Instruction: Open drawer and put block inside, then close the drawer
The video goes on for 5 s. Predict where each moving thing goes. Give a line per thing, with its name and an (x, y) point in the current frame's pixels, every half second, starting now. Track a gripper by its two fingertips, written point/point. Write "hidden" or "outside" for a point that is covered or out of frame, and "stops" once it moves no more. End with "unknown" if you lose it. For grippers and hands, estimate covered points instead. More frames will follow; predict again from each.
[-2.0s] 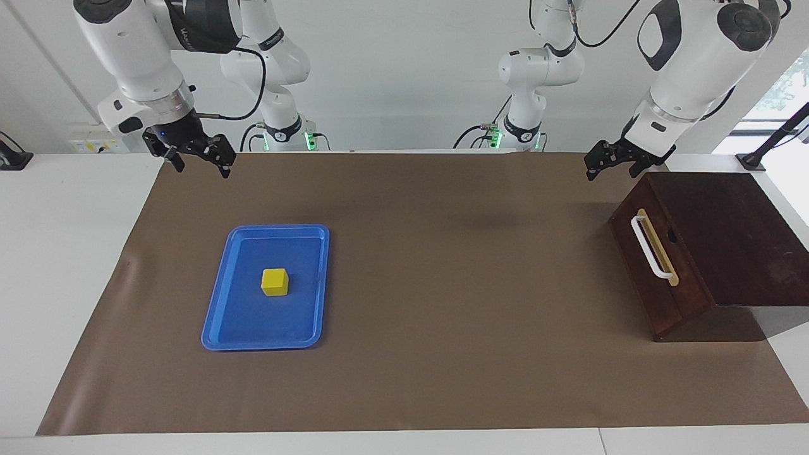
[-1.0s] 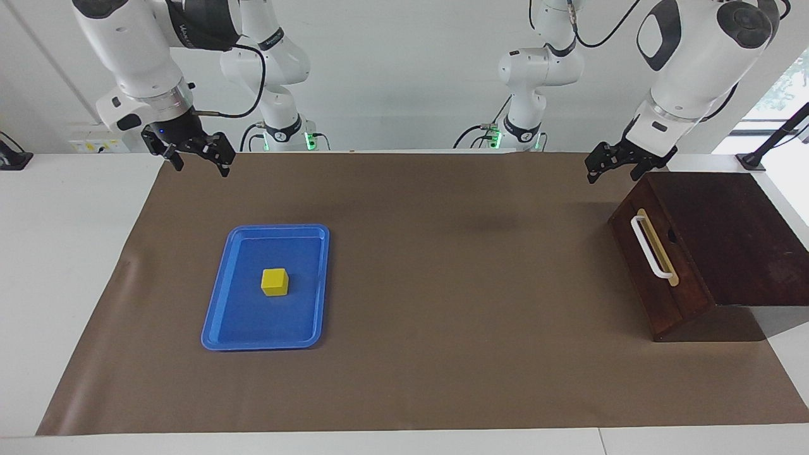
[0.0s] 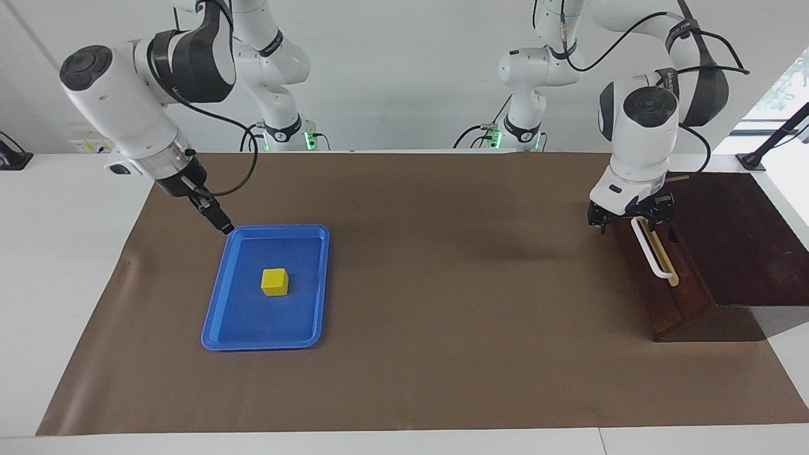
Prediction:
yellow block: (274, 282) (274, 282) (274, 282) (274, 282) (274, 282) (274, 282) (275, 281) (275, 280) (276, 279) (276, 278) (313, 276)
wooden drawer with white handle: (710, 252) (710, 252) (709, 252) (703, 252) (675, 252) (641, 252) stops
robot's left gripper: (605, 231)/(650, 228) (602, 250)/(645, 248) (612, 254)/(655, 251) (608, 256)/(650, 254) (581, 263)/(621, 259) (533, 264)/(571, 259) (528, 264)/(566, 259) (535, 261)/(572, 254) (540, 252)/(578, 243) (530, 232)/(568, 221) (526, 229)/(557, 211)
robot's right gripper: (212, 209)/(229, 231) (241, 247)/(242, 277) (253, 263)/(247, 294) (264, 262)/(259, 293) (266, 266)/(261, 296) (268, 268)/(264, 297) (272, 269)/(267, 297) (272, 273)/(269, 295) (272, 276)/(270, 293) (271, 276)/(270, 293) (306, 274)/(305, 293)

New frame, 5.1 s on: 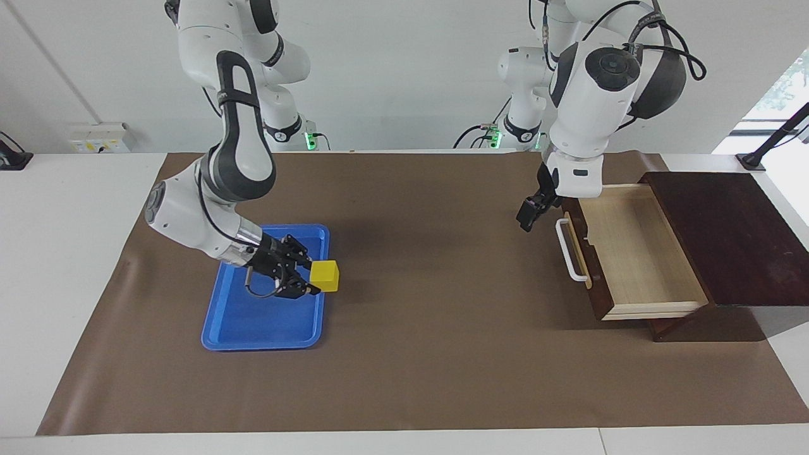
yellow block: (324, 276) (386, 264) (393, 263) (402, 263) (404, 263) (404, 263) (405, 263) (417, 259) (451, 252) (486, 245) (527, 241)
robot's left gripper: (527, 229)/(554, 207) (524, 228)/(528, 196) (490, 246)/(480, 212) (449, 271)/(443, 236) (426, 275)/(421, 241) (417, 272)/(414, 238) (412, 277)/(410, 245) (414, 277)/(412, 257) (416, 277)/(414, 258) (489, 262)/(483, 241) (587, 249)/(579, 227)
robot's right gripper: (319, 272)/(318, 291) (376, 260)/(377, 280) (391, 258)/(391, 279) (396, 258)/(397, 278) (396, 258)/(397, 278) (397, 259)/(397, 279) (397, 259)/(398, 279) (399, 259)/(400, 278) (393, 254)/(393, 287) stops

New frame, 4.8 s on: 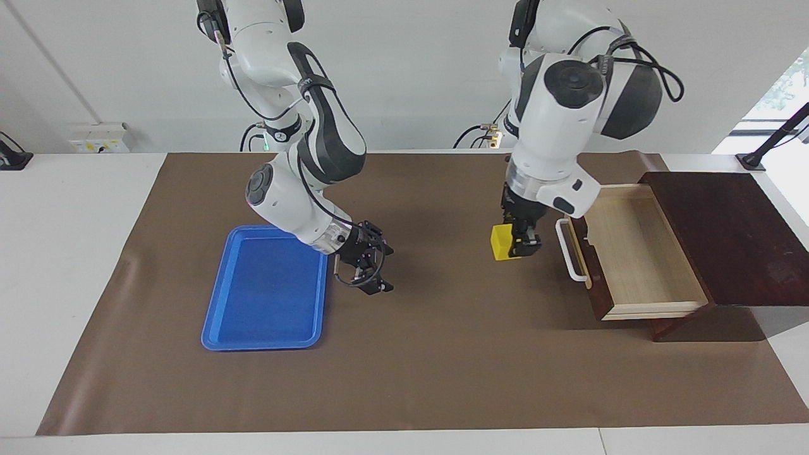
yellow block: (506, 241) (553, 240) (600, 239) (622, 242) (619, 243) (619, 243) (619, 243) (621, 243) (628, 244) (653, 243) hidden
wooden drawer with white handle: (635, 252) (635, 252) (635, 252) (635, 252) (635, 252) (635, 252) (635, 252) (635, 252) (642, 251) (666, 251) (695, 251)
robot's left gripper: (545, 251)/(537, 228) (628, 252)/(620, 230) (631, 252)/(623, 232) (629, 254)/(621, 235) (633, 255)/(621, 230) (599, 245)/(586, 213) (568, 249)/(560, 217) (587, 255)/(577, 224) (599, 254)/(588, 223) (640, 253)/(627, 222) (661, 254)/(649, 223)
robot's right gripper: (390, 255)/(389, 288) (377, 260)/(376, 294) (336, 251)/(344, 281) (262, 219)/(289, 239) (212, 168)/(252, 178) (196, 160)/(239, 163) (188, 163)/(233, 163) stops

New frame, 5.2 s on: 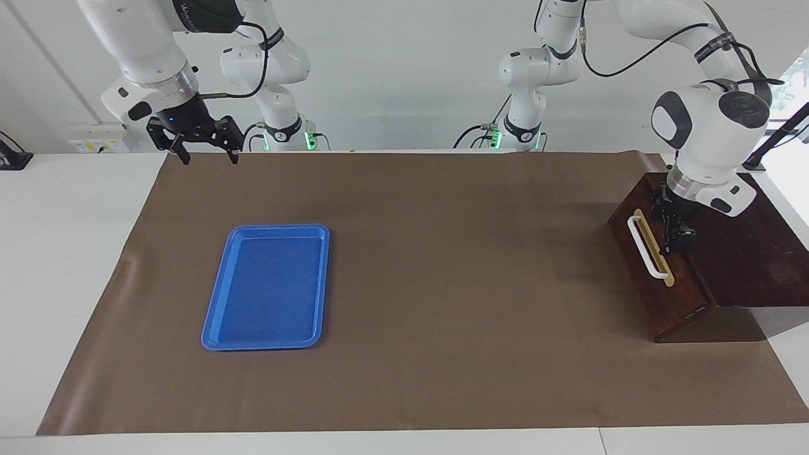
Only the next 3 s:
robot's left gripper: (671, 252)/(660, 221) (675, 250)/(664, 219) (654, 246)/(650, 215) (614, 218)/(623, 189) (599, 189)/(628, 171) (587, 182)/(625, 174) (589, 175)/(629, 171)

